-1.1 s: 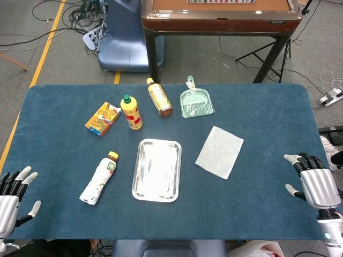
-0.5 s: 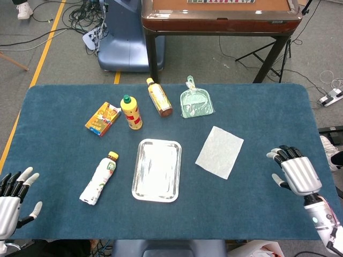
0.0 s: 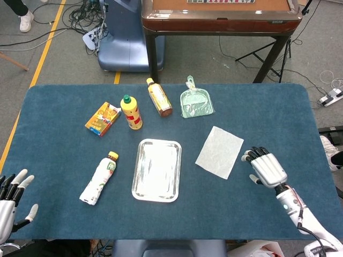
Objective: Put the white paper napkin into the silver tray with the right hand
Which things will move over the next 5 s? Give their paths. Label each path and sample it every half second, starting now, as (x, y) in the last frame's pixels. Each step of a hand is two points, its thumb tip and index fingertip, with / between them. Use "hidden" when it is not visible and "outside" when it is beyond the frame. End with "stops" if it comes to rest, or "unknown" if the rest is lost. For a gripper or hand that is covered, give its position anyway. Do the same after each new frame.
white paper napkin: (220, 152) (220, 152) (220, 152) (220, 152) (218, 149) (217, 147) (210, 141) (186, 143) (156, 157) (155, 167) (157, 169)
left robot hand: (36, 205)/(33, 177) (35, 206)/(32, 177) (33, 206)/(29, 178) (32, 207)/(28, 178) (31, 206)/(27, 178) (32, 205)/(28, 177) (32, 205)/(29, 177) (31, 206)/(27, 178) (26, 208)/(21, 180) (22, 210)/(17, 182) (21, 211)/(16, 183)
right robot hand: (250, 176)/(242, 159) (236, 176)/(229, 161) (231, 177)/(224, 163) (229, 176)/(222, 163) (224, 172)/(218, 161) (221, 165)/(218, 158) (216, 157)/(214, 151) (195, 155)/(193, 150) (169, 168)/(166, 163) (169, 183)/(164, 177) (170, 185)/(164, 179)

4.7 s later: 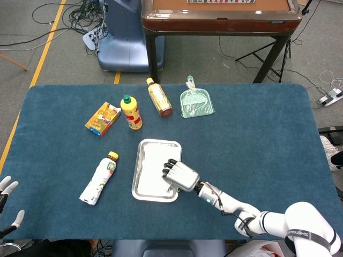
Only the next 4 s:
right robot hand: (170, 185)/(166, 179) (169, 185)/(164, 178) (168, 185)/(162, 178) (171, 185)/(163, 179) (174, 185)/(163, 178) (177, 187)/(164, 178) (181, 184)/(169, 175) (203, 174)/(194, 161) (245, 171)/(237, 150)

